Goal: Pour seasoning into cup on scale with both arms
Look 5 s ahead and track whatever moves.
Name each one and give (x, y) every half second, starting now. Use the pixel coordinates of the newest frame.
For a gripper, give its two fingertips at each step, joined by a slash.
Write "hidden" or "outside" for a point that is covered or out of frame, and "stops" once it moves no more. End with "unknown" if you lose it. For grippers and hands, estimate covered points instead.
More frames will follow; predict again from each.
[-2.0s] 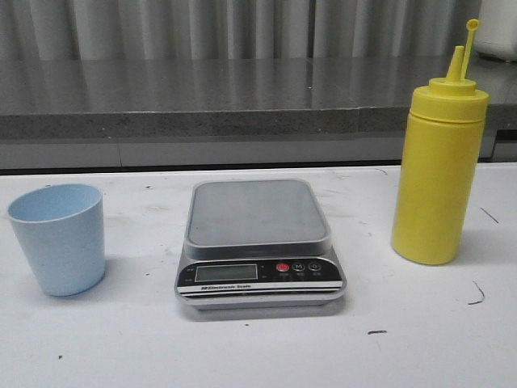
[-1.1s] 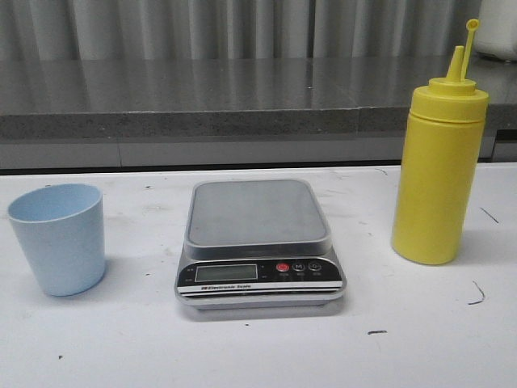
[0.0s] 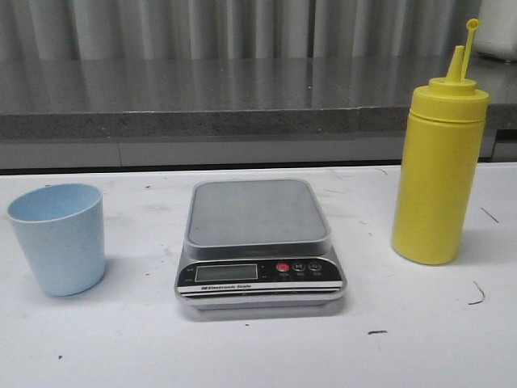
light blue cup: (60, 239) (60, 239) (60, 239) (60, 239) (60, 239) (59, 234) (95, 209) (179, 186) (242, 169) (246, 172) (246, 172)
robot's left gripper: outside outside outside outside (63, 195)/(116, 213) (87, 251)/(106, 259) (112, 181)/(114, 181) (250, 149)/(252, 149) (272, 179)/(278, 181) (261, 142)/(300, 156) (281, 104)/(282, 104)

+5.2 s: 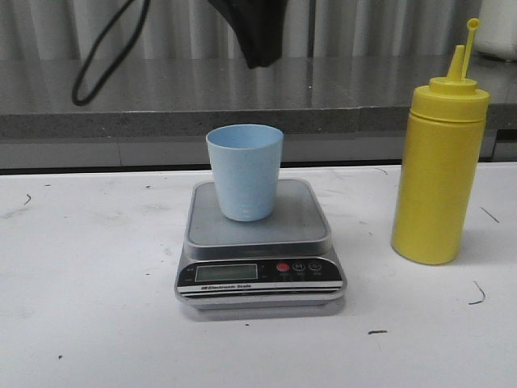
robot's left gripper: (265, 69)/(265, 69) (59, 95)/(59, 95) outside outside stops
robot's right gripper: outside outside outside outside outside (501, 94)/outside (457, 204)/outside (428, 203)/(498, 204) (400, 194)/(464, 197) (393, 215)/(455, 217) (393, 215)/(455, 217)

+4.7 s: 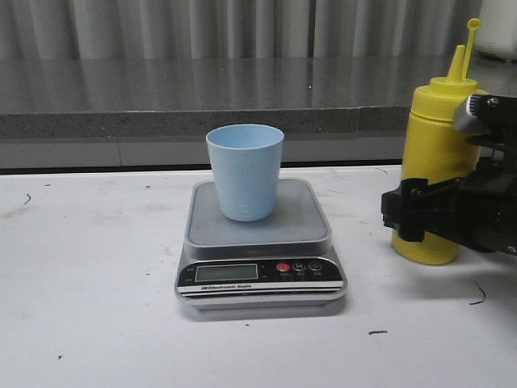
yellow squeeze bottle: (439, 167) (439, 167) (441, 166) (443, 166) (437, 114) (409, 75) (367, 67) (348, 74) (347, 61) (350, 58) (339, 61)
robot's right gripper: (393, 215)/(455, 217) (393, 215)/(455, 217) (393, 204)/(455, 206) (397, 188)/(448, 190) (398, 151)/(451, 148) (373, 115)/(412, 84) (351, 105)/(370, 61) (335, 112)/(348, 70) (337, 119)/(341, 74) (344, 93)/(349, 47) (339, 97)/(341, 50)

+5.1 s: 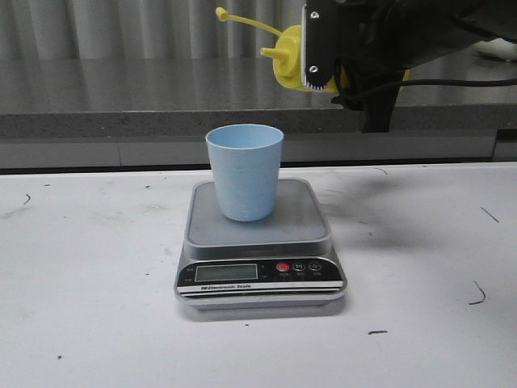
yellow squeeze bottle: (337, 61) (330, 53) (328, 51) (338, 47) (358, 58) (376, 82) (404, 92) (431, 108) (432, 139) (435, 161) (437, 161)
robot's right gripper: (335, 97)/(335, 50) (329, 77)/(323, 28) (324, 73)/(313, 25) (323, 69)/(318, 20) (360, 88)/(387, 49) (326, 94)/(369, 84) (359, 91)/(410, 87) (389, 132)/(443, 128) (396, 171)/(450, 167) (397, 181)/(449, 176) (397, 181)/(449, 176)

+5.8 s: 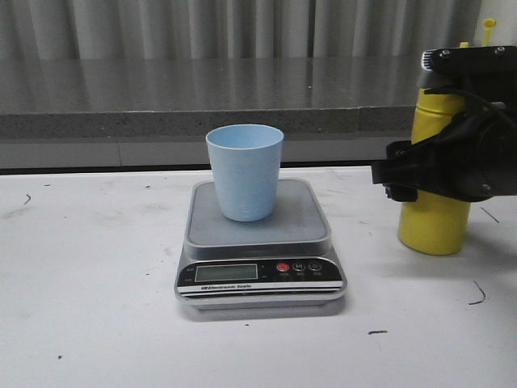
robot's right gripper: (392, 182)/(453, 177) (397, 182)/(459, 176) (397, 155)/(460, 150) (428, 159)/(497, 153) (454, 111)/outside outside outside stops

